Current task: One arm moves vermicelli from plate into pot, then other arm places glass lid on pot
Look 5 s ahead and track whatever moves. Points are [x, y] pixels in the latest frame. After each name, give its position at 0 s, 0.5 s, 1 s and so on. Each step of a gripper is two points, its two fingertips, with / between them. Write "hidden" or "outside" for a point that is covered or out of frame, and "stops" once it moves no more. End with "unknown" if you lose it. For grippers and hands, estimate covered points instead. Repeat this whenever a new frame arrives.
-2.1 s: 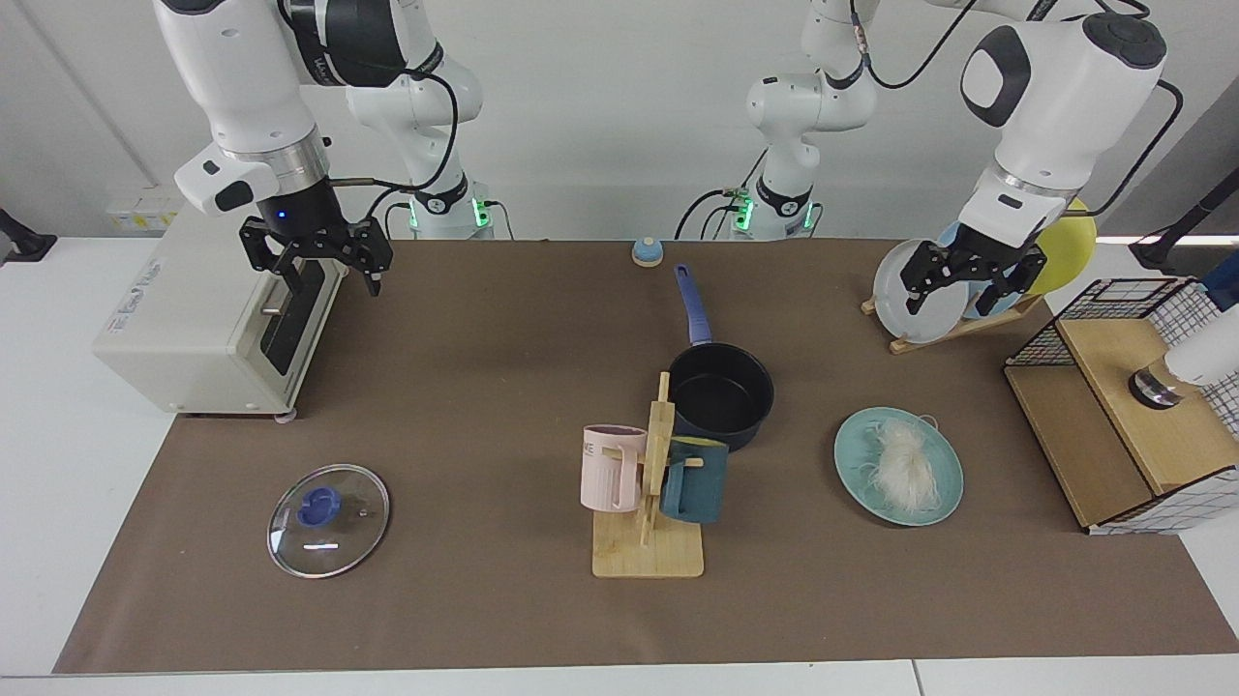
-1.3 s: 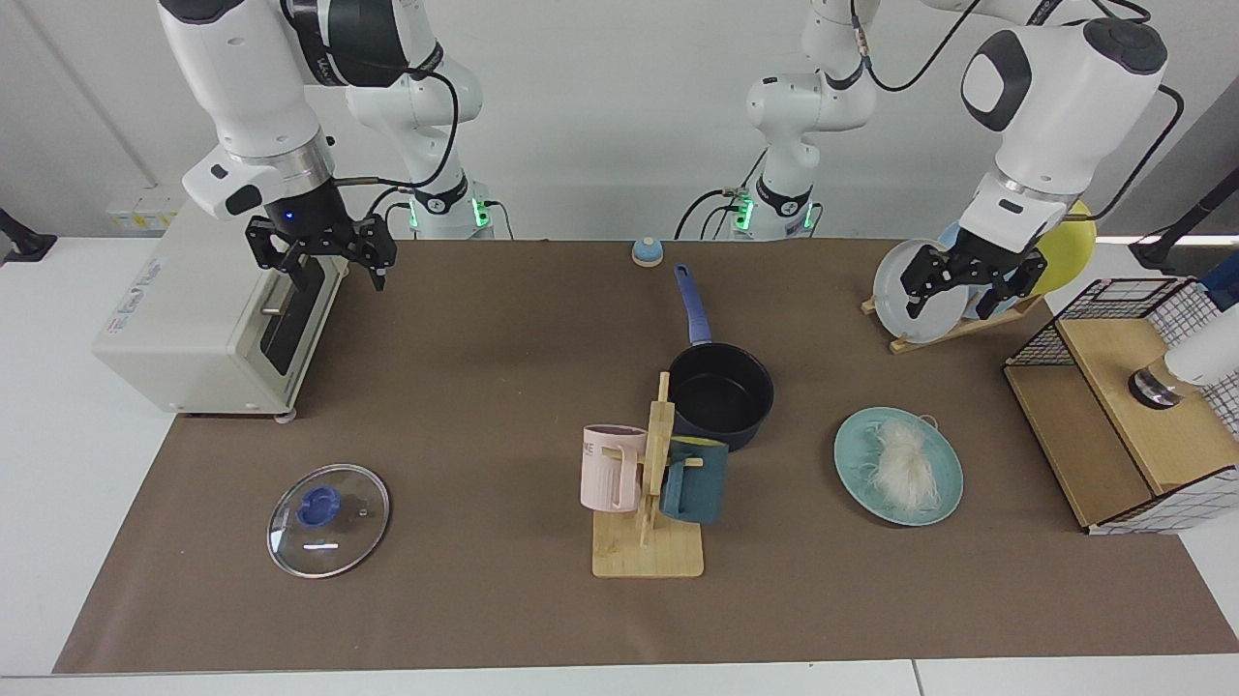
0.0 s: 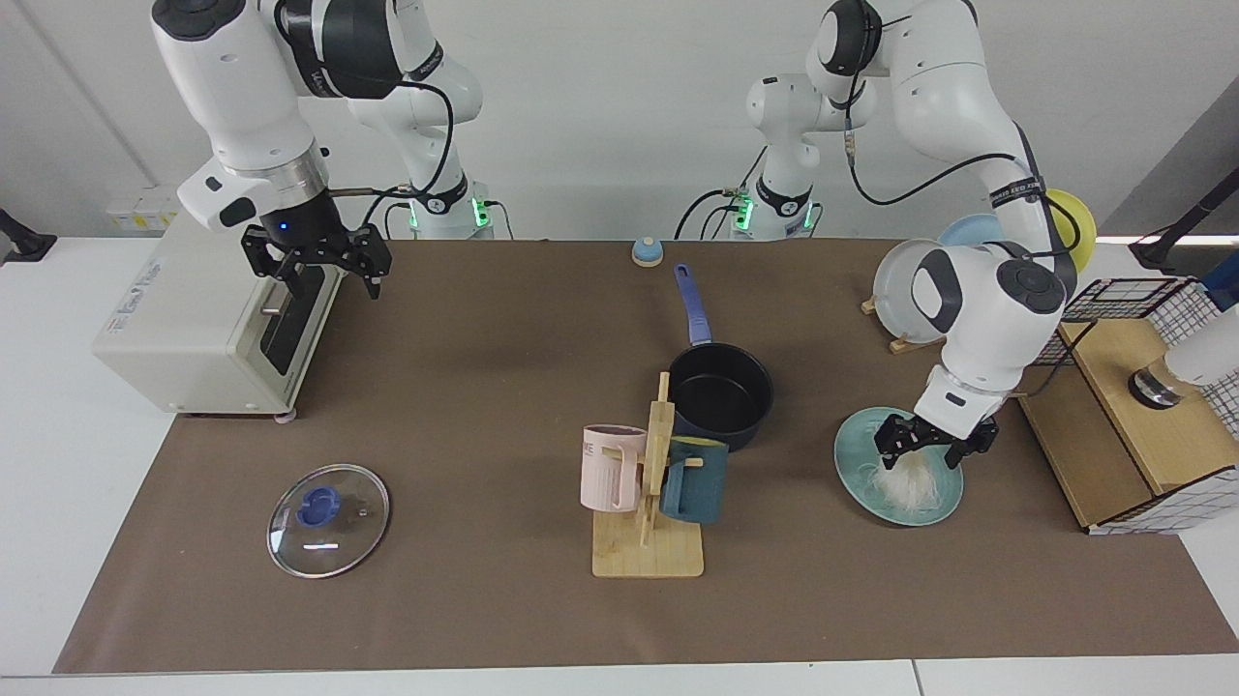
white vermicelli bundle: [904, 468] [904, 468] [904, 472] [906, 473] [858, 423] [742, 387] [713, 387] [715, 396] stops
glass lid with blue knob: [327, 520] [327, 520] [327, 520] [327, 520] [327, 520] [327, 520] [327, 520] [324, 511] [321, 485] [350, 360] [514, 325]
robot's left gripper: [890, 464]/[947, 463] [870, 463]/[924, 463] [884, 466]/[908, 468] [890, 459]/[913, 461] [839, 400]/[862, 402] [721, 366]/[742, 364] [700, 375]/[721, 374] [706, 390]/[726, 387] [706, 389]/[748, 383] [817, 362]/[877, 357] [915, 321]/[978, 316]
robot's right gripper: [305, 296]/[375, 295] [275, 419]/[348, 416] [272, 521]/[342, 512] [291, 518]/[355, 515] [290, 516]/[351, 515] [288, 515]/[348, 514] [291, 515]/[352, 514] [307, 518]/[342, 517] [307, 485]/[345, 483] [328, 348]/[368, 346] [510, 314]/[547, 315]

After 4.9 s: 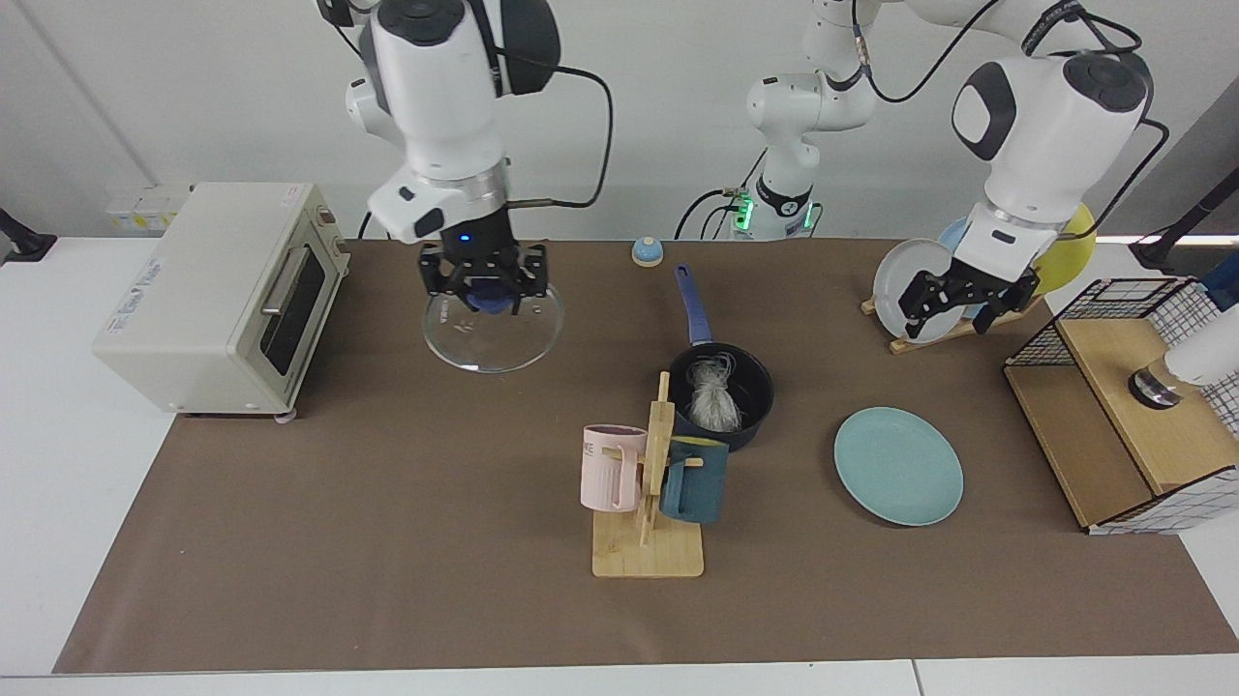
glass lid with blue knob: [492, 323] [654, 348] [719, 377] stops
robot's left gripper: [914, 331]/[976, 327] [910, 298]/[975, 294] stops
robot's right gripper: [485, 314]/[522, 314] [659, 342]/[693, 341] [705, 381]/[736, 379] [710, 382]/[740, 380] [707, 384]/[737, 383] [708, 384]/[738, 382] [709, 384]/[737, 382] [698, 377]/[753, 374] [636, 319]/[701, 320] [501, 255]/[566, 261] [371, 255]/[436, 262]

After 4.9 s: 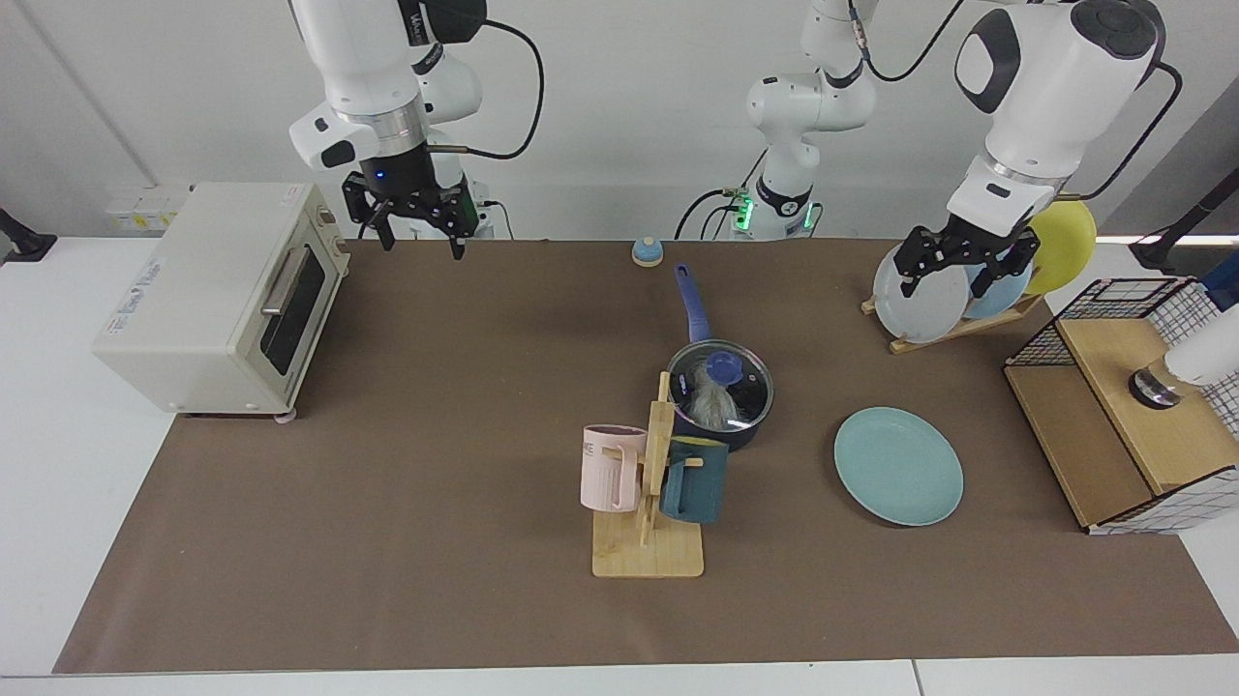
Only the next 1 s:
robot's right gripper: [392, 248]/[457, 256] [326, 288]/[389, 299] [313, 318]/[374, 331]

